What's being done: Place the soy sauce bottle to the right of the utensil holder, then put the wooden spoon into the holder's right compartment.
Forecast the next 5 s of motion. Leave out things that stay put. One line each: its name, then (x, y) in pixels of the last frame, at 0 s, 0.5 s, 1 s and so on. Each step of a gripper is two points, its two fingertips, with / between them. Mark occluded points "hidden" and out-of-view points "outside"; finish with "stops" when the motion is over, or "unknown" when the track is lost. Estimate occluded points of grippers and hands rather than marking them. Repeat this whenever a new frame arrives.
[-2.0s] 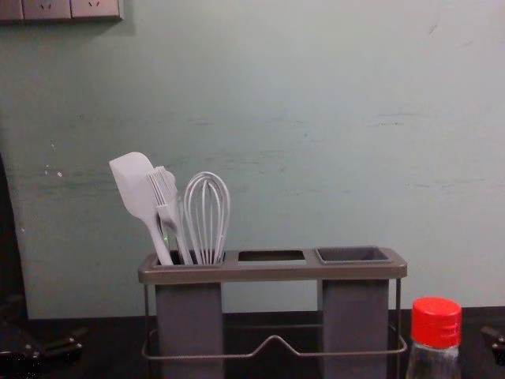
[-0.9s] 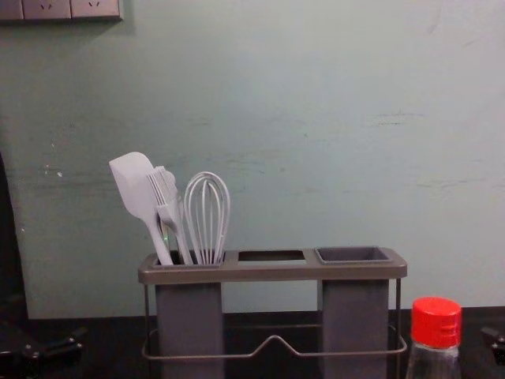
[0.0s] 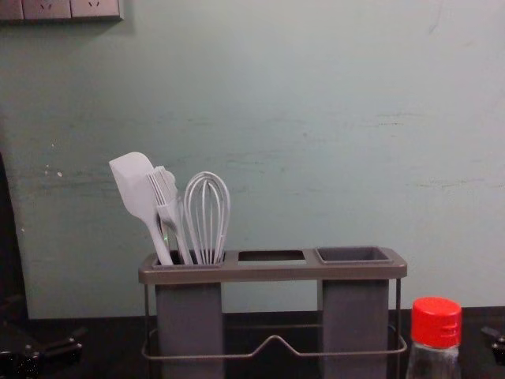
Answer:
soy sauce bottle with red cap: (435, 347) (435, 347) (435, 347) (435, 347) (435, 347) (435, 347) (435, 347) (435, 347) (449, 343) (472, 337) (495, 330)
robot's right gripper: (489, 338)/outside (498, 316)/outside outside outside (471, 377)/(492, 322) (416, 358)/(447, 310) (391, 352)/(425, 305) (393, 347)/(423, 307) (402, 335)/(417, 316) (407, 332)/(421, 313) (471, 269)/(483, 255)

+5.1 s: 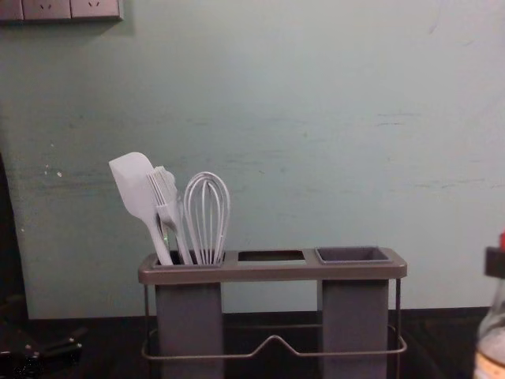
soy sauce bottle with red cap: (499, 328) (502, 325) (482, 315) (458, 313) (449, 318) (447, 321) stops
robot's right gripper: (490, 262)/(502, 250) outside (463, 240)/(477, 230) (434, 250)/(448, 240) (426, 259)/(440, 249) (424, 266)/(438, 255) (424, 268)/(439, 258) (416, 273)/(446, 252) (414, 276)/(450, 250) (417, 276)/(454, 250) (447, 271)/(487, 244)

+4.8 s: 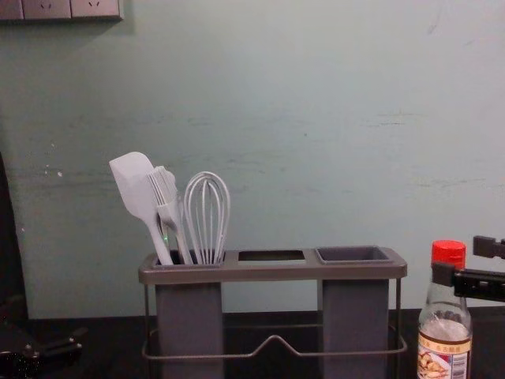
robot's right gripper: (436, 273)/(475, 246) (473, 262)/outside (485, 251)/outside (370, 365)/(400, 311) outside outside outside outside outside outside outside

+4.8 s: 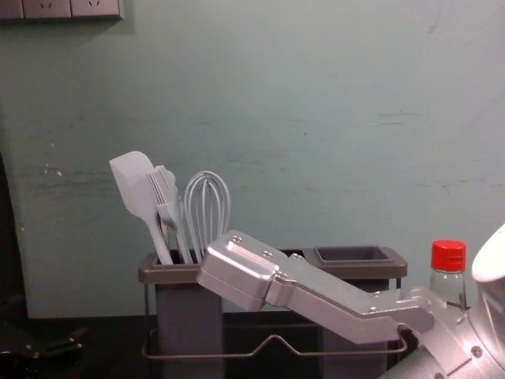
wooden spoon: hidden hidden hidden hidden hidden (366, 279) (368, 197) (372, 164) (377, 132) (364, 116) (333, 125)
robot's right gripper: outside outside outside outside outside/(265, 320) (254, 238)/(300, 187) (261, 147)/(311, 103) (288, 88)/(339, 49) (303, 58)/(352, 24) (279, 71)/(328, 44) (263, 71)/(311, 46)

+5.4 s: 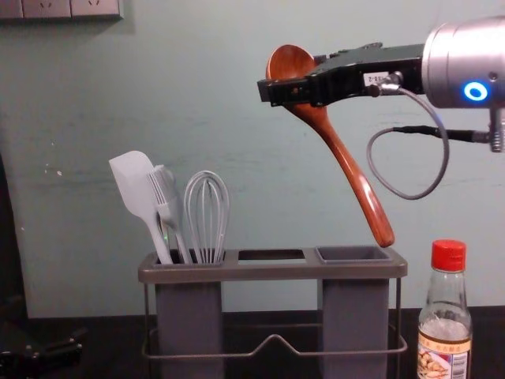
wooden spoon: (328, 138) (317, 148) (314, 157) (314, 166) (316, 182) (320, 200) (324, 210) (327, 223) (329, 236) (330, 244) (332, 251)
robot's right gripper: (265, 92)/(309, 68) (255, 102)/(298, 77) (256, 113)/(299, 88) (257, 121)/(299, 95) (259, 137)/(302, 111) (265, 156)/(308, 130) (270, 166)/(312, 141) (273, 181)/(316, 155) (277, 193)/(320, 167) (280, 202)/(323, 176) (281, 203)/(323, 177)

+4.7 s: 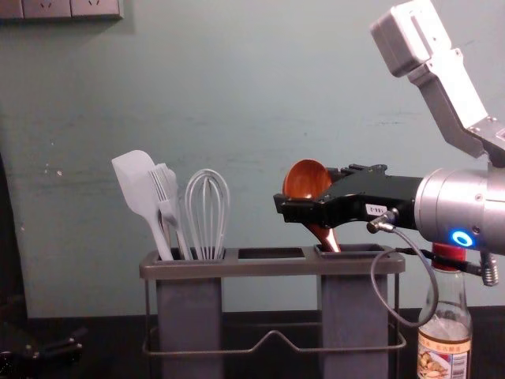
wooden spoon: (331, 246) (333, 255) (335, 260) stops
robot's right gripper: (281, 203)/(324, 177) (279, 204)/(325, 176) (277, 205)/(328, 174) (281, 186)/(333, 153) (309, 139)/(362, 107) (353, 178)/(412, 149) (399, 270)/(463, 227) (424, 321)/(492, 266) (430, 338)/(500, 280) (432, 335)/(503, 276) (434, 335)/outside

